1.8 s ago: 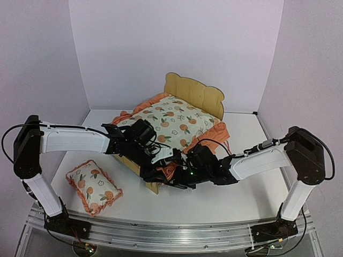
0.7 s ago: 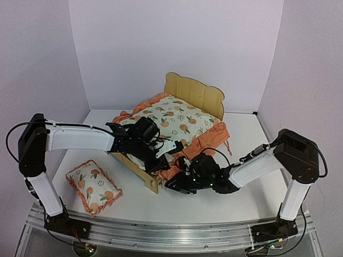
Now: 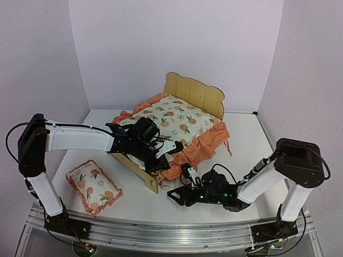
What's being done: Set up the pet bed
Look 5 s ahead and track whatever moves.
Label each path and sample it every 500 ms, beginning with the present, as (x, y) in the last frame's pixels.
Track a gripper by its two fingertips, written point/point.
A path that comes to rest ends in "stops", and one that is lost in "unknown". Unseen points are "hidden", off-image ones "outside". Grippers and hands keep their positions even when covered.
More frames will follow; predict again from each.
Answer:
robot's left gripper: (168, 168)/(168, 168) (168, 168)/(168, 168) (168, 168)/(168, 168) (167, 167)/(167, 167) (166, 167)/(166, 167) (158, 161)/(160, 172) (164, 158)/(163, 169) (167, 159)/(167, 168) (159, 169)/(159, 179) (166, 164)/(166, 171) (169, 168)/(169, 168)
robot's right gripper: (168, 193)/(175, 190) (166, 187)/(170, 184) (167, 188)/(169, 187) (171, 184)/(171, 184) (174, 176)/(174, 176) (172, 173)/(173, 173) (168, 171)/(168, 171) (168, 170)/(168, 170) (168, 168)/(168, 168) stops

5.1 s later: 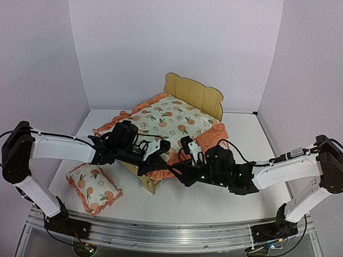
wooden pet bed frame: (169, 131) (169, 131) (169, 131) (169, 131) (168, 130) (166, 130) (166, 130) (166, 130) (166, 130) (173, 134) (180, 139)
orange-print ruffled mattress: (166, 133) (166, 133) (166, 133) (166, 133) (165, 133) (165, 133) (165, 135) (165, 135) (164, 136) (168, 139) (171, 143)
robot's left gripper: (168, 167)/(168, 167) (167, 164)/(167, 164) (167, 164)/(167, 164) (165, 162)/(165, 162) (157, 158)/(157, 158) (148, 166)/(148, 166) (151, 181)/(145, 195) (135, 134)/(141, 148) (94, 129)/(108, 134) (92, 137)/(105, 140) (108, 134)/(118, 137)
robot's right gripper: (169, 168)/(174, 166) (163, 191)/(169, 187) (157, 185)/(163, 183) (160, 183)/(160, 183) (170, 179)/(170, 179) (166, 195)/(168, 194) (191, 161)/(202, 159) (217, 108)/(229, 110) (214, 107)/(219, 108) (222, 116)/(224, 115) (240, 135)/(243, 135)

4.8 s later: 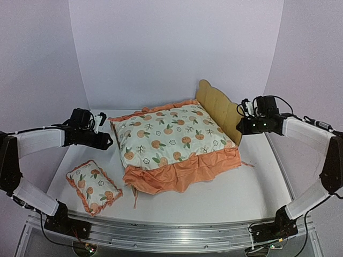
wooden pet bed frame: (183, 139) (175, 139) (167, 139) stops
orange-print ruffled mattress: (174, 144) (166, 142) (158, 140) (158, 140) (158, 140) (158, 139) (157, 138) (154, 138) (152, 137) stops
robot's left gripper: (100, 140)/(112, 142) (115, 128)/(124, 131) (108, 103)/(119, 108) (139, 95)/(148, 107) (193, 152)/(193, 173) (202, 155)/(203, 167) (202, 155)/(202, 155) (183, 134)/(183, 134) (173, 129)/(173, 129) (167, 127)/(167, 127) (165, 127)/(165, 127)
robot's right gripper: (237, 127)/(240, 127) (235, 143)/(238, 144) (212, 141)/(219, 142) (220, 146)/(235, 148) (228, 181)/(240, 182) (224, 188)/(233, 190) (220, 191)/(228, 193) (215, 180)/(222, 178) (192, 172)/(197, 169) (181, 151)/(186, 148) (184, 155)/(190, 152)

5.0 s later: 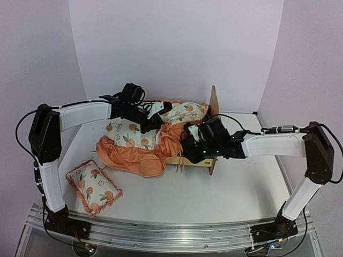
robot's left gripper: (165, 127)/(165, 127) (165, 127)/(165, 127) (166, 127)/(166, 127) (166, 127)/(166, 127) (166, 127)/(166, 127) (173, 136)/(173, 136) (180, 145)/(180, 146) (179, 135)/(179, 148) (163, 147)/(162, 160) (165, 154)/(165, 161) (167, 160)/(167, 161)
robot's right gripper: (183, 155)/(189, 152) (183, 153)/(185, 151) (186, 149)/(186, 149) (184, 141)/(184, 141) (186, 150)/(186, 150) (187, 152)/(194, 151) (196, 156)/(204, 155) (192, 181)/(201, 179) (189, 180)/(197, 179) (191, 181)/(199, 180) (193, 177)/(201, 176)

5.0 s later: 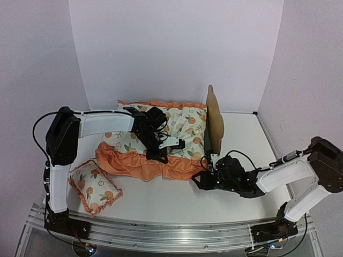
wooden pet bed frame: (166, 140) (167, 132) (167, 129) (167, 129) (165, 130) (162, 132) (161, 135) (161, 138) (161, 140) (162, 140) (164, 142)
orange-print ruffled mattress: (154, 140) (154, 135) (154, 133) (154, 133) (152, 134) (150, 135) (149, 137) (148, 140) (148, 142) stops
robot's left gripper: (166, 161)/(166, 162) (172, 146)/(172, 148) (172, 142)/(172, 143) (172, 141)/(173, 142) (173, 140)/(174, 141) (164, 147)/(164, 148) (163, 147)/(164, 155) (180, 134)/(180, 151) (192, 168)/(192, 184) (197, 173)/(197, 173) (192, 149)/(192, 149)
robot's right gripper: (192, 177)/(201, 177) (201, 173)/(210, 171) (204, 171)/(215, 169) (199, 158)/(209, 157) (202, 149)/(202, 149) (206, 167)/(206, 167) (199, 173)/(199, 173) (199, 182)/(199, 182) (199, 185)/(199, 185) (201, 185)/(201, 185) (208, 189)/(208, 189)

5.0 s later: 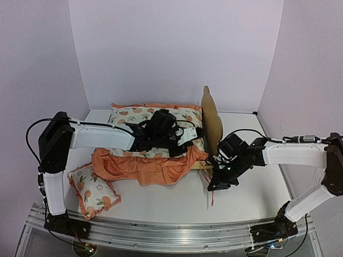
robot's left gripper: (191, 145)/(191, 145) (185, 134)/(185, 135) (189, 150)/(189, 166) (201, 177)/(201, 189) (208, 173)/(208, 178) (205, 178)/(205, 178) (204, 178)/(204, 178) (203, 178)/(203, 178) (205, 175)/(205, 175) (202, 176)/(202, 176) (203, 178)/(203, 178)
robot's right gripper: (209, 190)/(209, 190) (212, 189)/(212, 189) (208, 187)/(209, 187) (208, 188)/(208, 188) (207, 188)/(208, 188) (213, 192)/(221, 192) (222, 153)/(234, 152) (221, 138)/(224, 138) (215, 128)/(218, 127) (216, 131)/(219, 131) (223, 151)/(234, 152)

